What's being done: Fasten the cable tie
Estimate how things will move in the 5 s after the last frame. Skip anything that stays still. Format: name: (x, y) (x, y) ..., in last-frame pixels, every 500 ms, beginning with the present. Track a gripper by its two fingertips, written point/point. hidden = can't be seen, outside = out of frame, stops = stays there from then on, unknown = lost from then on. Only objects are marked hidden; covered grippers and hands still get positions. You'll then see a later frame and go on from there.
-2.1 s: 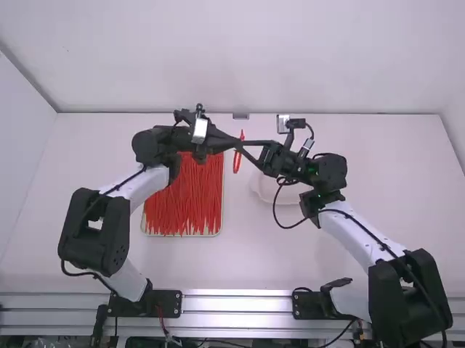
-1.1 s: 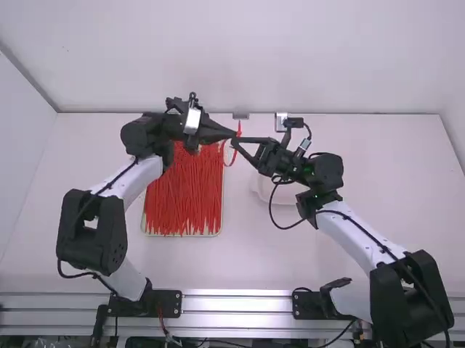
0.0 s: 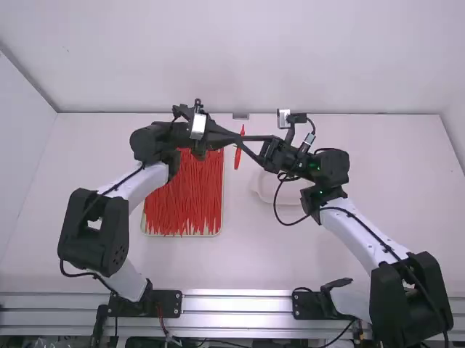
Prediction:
red cable tie: (239, 149) (240, 149) (248, 136) (256, 122) (244, 137) (225, 151) (220, 153) (218, 151) (217, 150) (222, 158) (227, 165)
robot's left gripper: (243, 139)/(243, 139) (243, 139)/(243, 139) (249, 163)/(249, 163) (249, 165)/(249, 165) (223, 136)/(221, 150) (226, 132)/(223, 148) (229, 144)/(229, 144) (227, 143)/(227, 143) (224, 142)/(224, 142) (225, 155)/(225, 155) (234, 163)/(234, 163)
robot's right gripper: (238, 139)/(238, 139) (239, 137)/(239, 137) (254, 116)/(254, 116) (253, 116)/(253, 116) (243, 131)/(243, 131) (222, 148)/(222, 148) (216, 150)/(216, 150) (220, 152)/(221, 149) (224, 153)/(224, 149) (227, 146)/(229, 143) (228, 144)/(229, 142)

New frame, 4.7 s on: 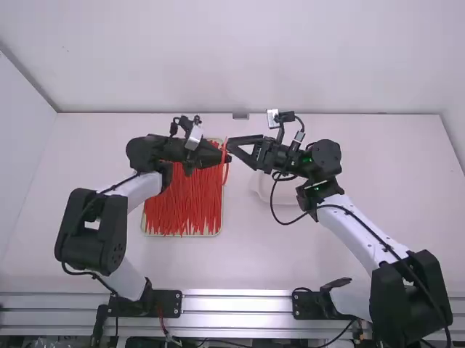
red cable tie: (225, 162) (227, 167) (227, 168) (227, 169) (227, 174) (225, 179) (220, 168) (220, 166) (220, 167) (223, 167) (228, 170)
robot's left gripper: (231, 159)/(231, 159) (234, 162)/(234, 162) (234, 162)/(234, 162) (234, 165)/(234, 165) (233, 171)/(233, 171) (231, 181)/(231, 181) (223, 164)/(223, 164) (226, 166)/(226, 166) (226, 169)/(226, 169) (227, 177)/(227, 177) (226, 191)/(226, 191)
robot's right gripper: (228, 145)/(229, 142) (228, 144)/(228, 143) (228, 143)/(228, 143) (228, 143)/(228, 143) (236, 136)/(236, 136) (243, 130)/(243, 129) (235, 142)/(235, 139) (220, 153)/(220, 150) (221, 151)/(221, 151) (226, 149)/(226, 149) (238, 143)/(238, 143)

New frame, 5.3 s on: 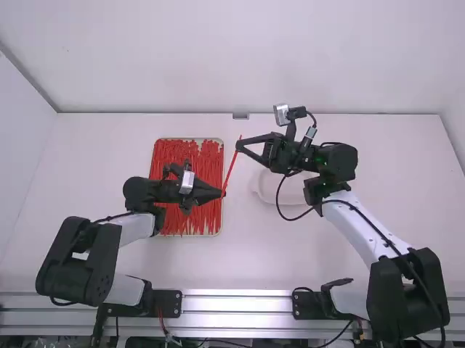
red cable tie: (230, 171) (229, 175) (229, 176) (227, 178) (227, 143) (223, 131) (224, 139) (223, 142) (226, 142) (229, 144) (240, 143)
robot's left gripper: (225, 194)/(225, 194) (224, 198)/(224, 198) (223, 199)/(223, 199) (223, 194)/(223, 194) (224, 163)/(224, 163) (222, 154)/(222, 154) (224, 163)/(224, 163) (225, 163)/(225, 163) (227, 164)/(227, 164) (226, 161)/(226, 165) (209, 138)/(209, 165)
robot's right gripper: (238, 144)/(238, 144) (237, 149)/(237, 149) (238, 145)/(238, 145) (242, 151)/(240, 141) (240, 162)/(238, 151) (232, 170)/(230, 154) (223, 169)/(221, 153) (222, 162)/(222, 154) (220, 160)/(220, 157) (221, 158)/(221, 158) (235, 157)/(235, 157)

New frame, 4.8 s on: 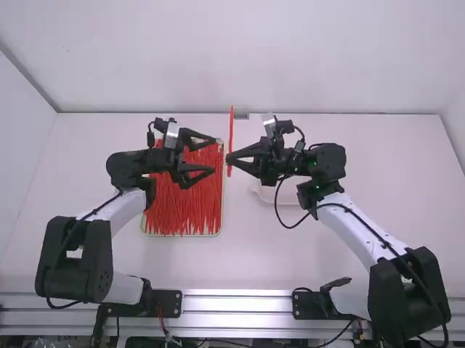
red cable tie: (230, 144) (252, 141) (270, 138) (284, 145) (291, 155) (292, 162) (296, 167) (292, 176) (287, 185) stops
robot's left gripper: (214, 140)/(214, 168) (208, 140)/(208, 161) (201, 150)/(212, 157) (183, 166)/(203, 166) (165, 177)/(190, 174) (160, 175)/(186, 172) (160, 175)/(186, 173) (161, 175)/(187, 173) (161, 175)/(187, 173) (158, 174)/(185, 172) (153, 175)/(182, 176)
robot's right gripper: (228, 158)/(228, 158) (249, 153)/(249, 153) (265, 146)/(265, 146) (279, 150)/(279, 150) (291, 160)/(291, 160) (290, 166)/(290, 166) (294, 170)/(294, 170) (290, 171)/(298, 171) (285, 167)/(312, 168) (280, 167)/(308, 167) (287, 168)/(319, 167)

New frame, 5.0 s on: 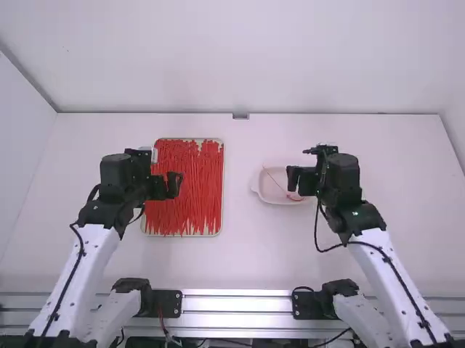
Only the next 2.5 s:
robot's left gripper: (152, 176)/(181, 176) (151, 174)/(180, 176) (153, 173)/(183, 178) (154, 171)/(183, 176) (147, 173)/(170, 176) (145, 192)/(157, 193)
robot's right gripper: (288, 168)/(319, 167) (292, 169)/(324, 169) (291, 170)/(324, 169) (293, 168)/(324, 167) (324, 165)/(350, 166) (327, 192)/(339, 192)

